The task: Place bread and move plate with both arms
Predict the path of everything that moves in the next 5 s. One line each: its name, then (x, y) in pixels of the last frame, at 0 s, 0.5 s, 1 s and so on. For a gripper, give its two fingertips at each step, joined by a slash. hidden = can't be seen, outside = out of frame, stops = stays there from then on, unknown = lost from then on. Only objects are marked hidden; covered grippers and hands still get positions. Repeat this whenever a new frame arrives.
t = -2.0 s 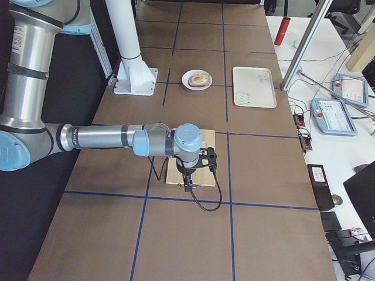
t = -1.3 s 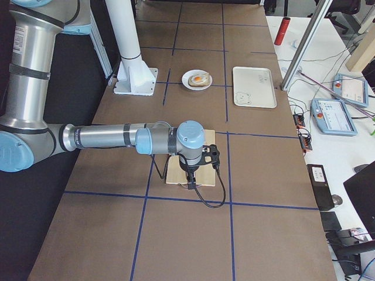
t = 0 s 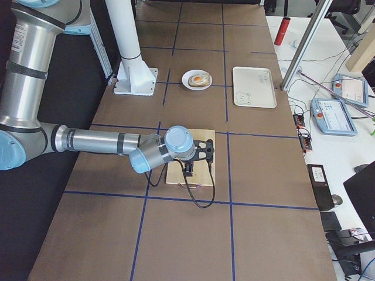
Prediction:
robot's right gripper: (192, 151)/(192, 170) (198, 144)/(197, 161) (198, 141)/(197, 157) (194, 146)/(193, 159) (192, 147)/(192, 160) (192, 148)/(192, 160) (191, 149)/(191, 158) (189, 151)/(189, 153) (187, 148)/(187, 149) (192, 137)/(192, 138) (200, 121)/(200, 121)

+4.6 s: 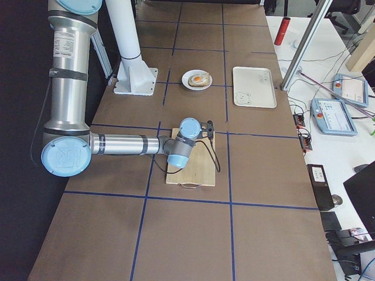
robot's left gripper: outside outside outside outside outside outside outside outside outside outside/(217, 4) (216, 17)/(213, 20)
robot's right gripper: (193, 134)/(193, 135) (202, 115)/(202, 116) (212, 89)/(212, 89) (206, 74)/(206, 74) (199, 73)/(199, 73) (196, 78)/(196, 78) (196, 79)/(196, 82) (202, 76)/(201, 89) (218, 93)/(220, 105) (218, 134)/(225, 149) (197, 169)/(203, 189)

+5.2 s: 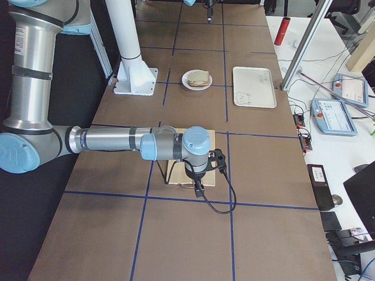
plain bread slice: (199, 77) (199, 77) (199, 77) (199, 77) (199, 77) (199, 77) (199, 78) (199, 78) (199, 77) (199, 77) (219, 74)
white round plate: (197, 80) (197, 80) (197, 80) (197, 80) (197, 80) (197, 80) (197, 81) (197, 81) (197, 80) (197, 79) (217, 76)
bread slice with fried egg: (199, 80) (199, 80) (199, 80) (199, 80) (199, 80) (199, 80) (199, 81) (199, 81) (199, 81) (199, 80) (219, 77)
robot's left gripper: (214, 23)/(212, 25) (210, 41)/(211, 41) (199, 59)/(201, 56) (197, 69)/(199, 66) (197, 72)/(199, 70) (197, 73)/(198, 72) (197, 74)/(198, 74) (197, 75)/(197, 75) (196, 75)/(196, 75) (195, 71)/(195, 71) (208, 65)/(208, 65)

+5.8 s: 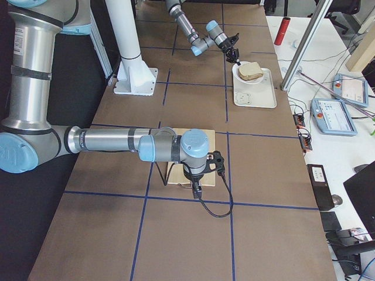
plain bread slice: (251, 70) (253, 74) (255, 78) stops
white round plate: (248, 73) (250, 76) (253, 80) stops
bread slice with fried egg: (250, 73) (253, 77) (255, 81) stops
robot's left gripper: (241, 68)/(241, 67) (247, 75)/(248, 74) (248, 77)/(249, 76) (245, 68)/(251, 67) (240, 48)/(242, 52) (240, 24)/(236, 31) (231, 5)/(227, 10) outside/(215, 4) outside/(209, 5) stops

